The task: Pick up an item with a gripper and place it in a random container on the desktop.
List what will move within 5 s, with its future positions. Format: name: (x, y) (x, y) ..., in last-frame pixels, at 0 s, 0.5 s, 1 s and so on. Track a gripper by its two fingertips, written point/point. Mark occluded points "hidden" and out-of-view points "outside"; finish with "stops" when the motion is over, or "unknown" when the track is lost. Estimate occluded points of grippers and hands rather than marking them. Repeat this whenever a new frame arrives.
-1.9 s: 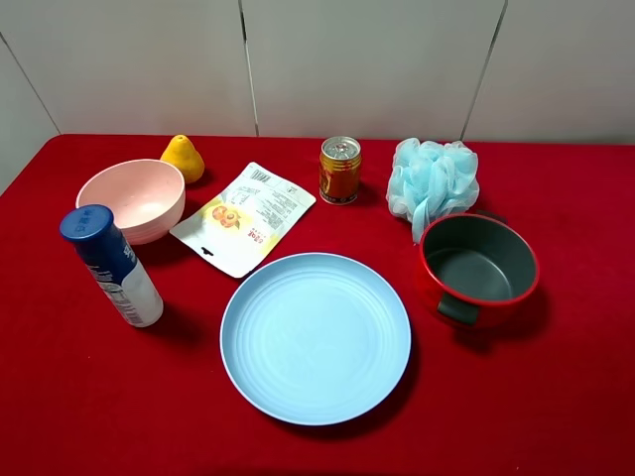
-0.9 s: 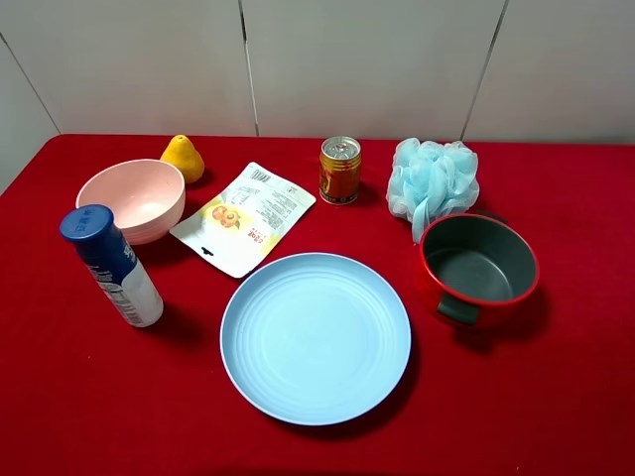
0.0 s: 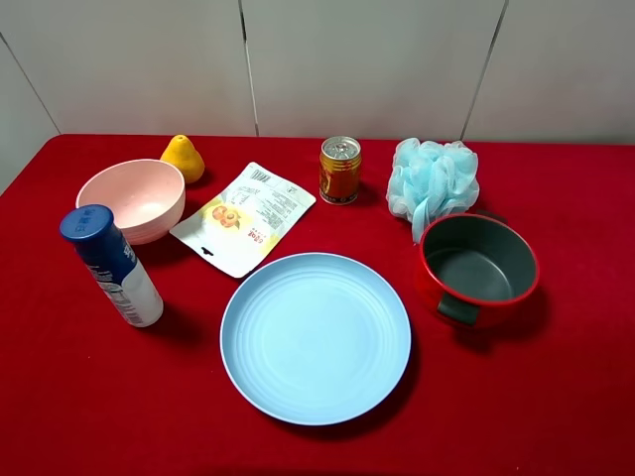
black robot gripper: outside outside outside (479, 80)/(567, 78) (459, 99)/(539, 96) (425, 134)/(494, 133) (408, 166)/(469, 165) (406, 186)/(462, 183) (410, 196)/(451, 193) (419, 194)/(439, 193) (420, 194)/(440, 193)

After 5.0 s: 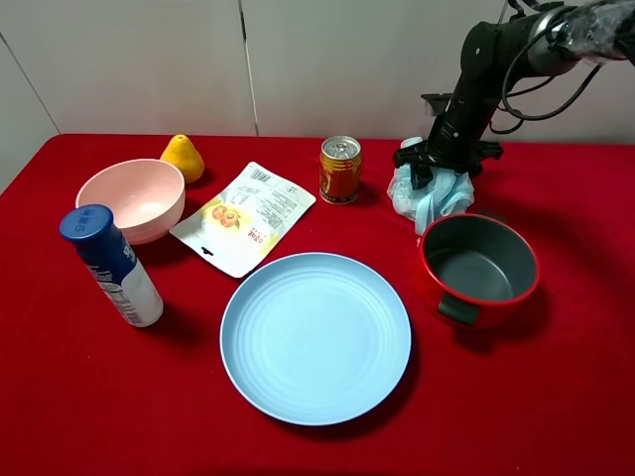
light blue bath pouf: (431, 184) (439, 156) (446, 134) (458, 96) (479, 121) (494, 176) (503, 216) (500, 240) (496, 249) (492, 254) (489, 255)
black robot gripper: (420, 194)/(440, 193) (429, 162)/(449, 161) (436, 136)/(457, 135) (448, 96)/(470, 95) (468, 119)/(492, 118) (481, 172)/(507, 171) (489, 213)/(515, 212) (483, 237)/(517, 236) (468, 248)/(531, 245) (463, 239)/(542, 236) (467, 213)/(549, 211)

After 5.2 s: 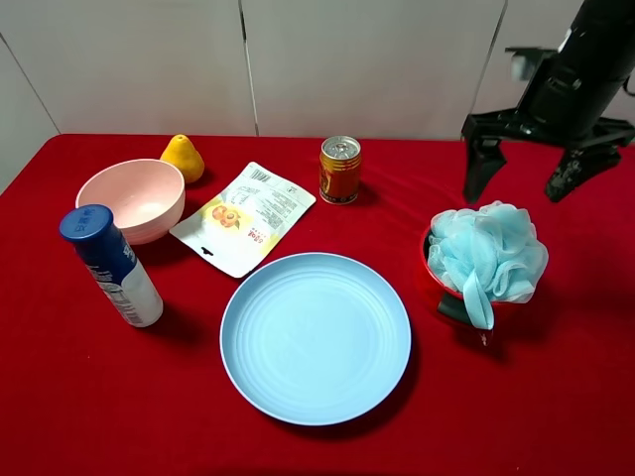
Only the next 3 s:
black robot gripper: (469, 200)/(553, 198) (511, 128)/(608, 131) (583, 78)/(633, 84) outside outside outside outside

